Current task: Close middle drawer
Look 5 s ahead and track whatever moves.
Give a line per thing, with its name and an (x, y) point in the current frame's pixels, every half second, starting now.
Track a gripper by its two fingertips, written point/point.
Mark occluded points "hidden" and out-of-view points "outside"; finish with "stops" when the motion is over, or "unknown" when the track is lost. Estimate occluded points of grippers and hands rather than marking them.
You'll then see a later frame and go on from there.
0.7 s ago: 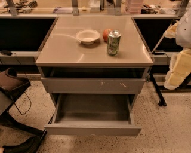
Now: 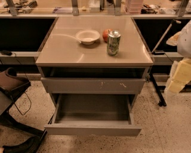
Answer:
robot gripper: (167, 42)/(169, 94) (167, 64)/(165, 112) (166, 71)/(163, 118) (162, 76)/(161, 123) (152, 103)/(156, 150) (138, 124)/(146, 152) (130, 131)/(139, 152) (127, 134)/(133, 152) (123, 143)/(124, 152) (122, 144)/(117, 152) (122, 141)/(115, 152)

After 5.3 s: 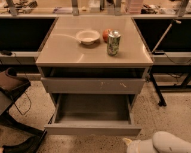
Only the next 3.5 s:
grey middle drawer: (93, 114) (93, 113) (93, 111) (93, 107) (93, 107) (93, 105) (93, 102) (93, 100)
robot gripper: (123, 139)/(113, 152) (122, 134)/(110, 152) (121, 129)/(107, 152) (121, 123)/(105, 145) (121, 123)/(105, 144) (120, 117)/(106, 134) (120, 112)/(105, 129) (119, 108)/(105, 123)

